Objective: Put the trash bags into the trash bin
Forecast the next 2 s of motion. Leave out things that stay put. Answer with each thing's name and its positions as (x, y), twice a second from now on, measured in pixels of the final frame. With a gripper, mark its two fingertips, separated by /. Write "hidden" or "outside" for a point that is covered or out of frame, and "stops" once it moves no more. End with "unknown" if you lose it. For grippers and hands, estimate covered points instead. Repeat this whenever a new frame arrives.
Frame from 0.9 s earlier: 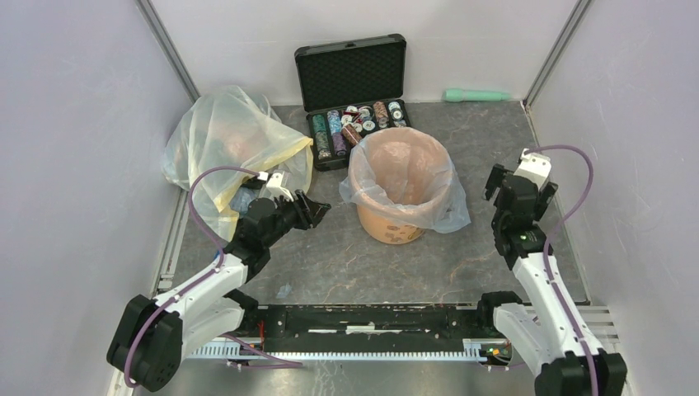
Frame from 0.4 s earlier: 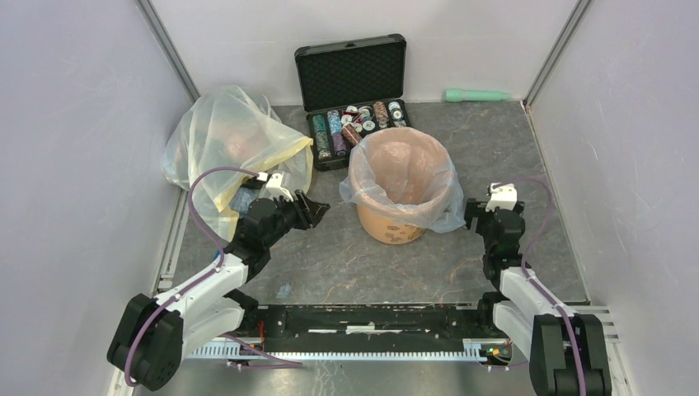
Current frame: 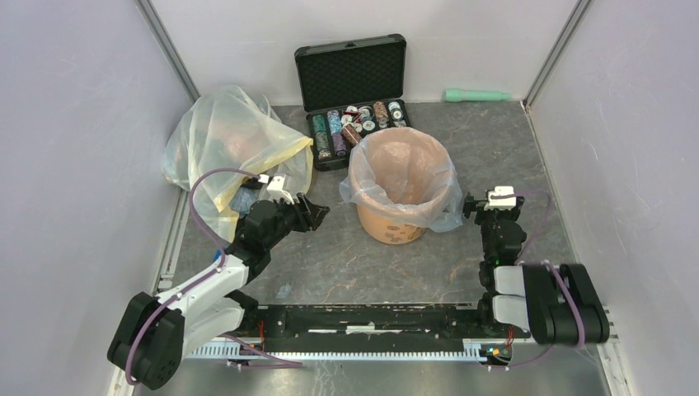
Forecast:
robot's left gripper: (315, 206)/(327, 207) (292, 199)/(316, 199) (261, 191)/(290, 190) (248, 195)/(275, 194) (245, 189)/(272, 186)

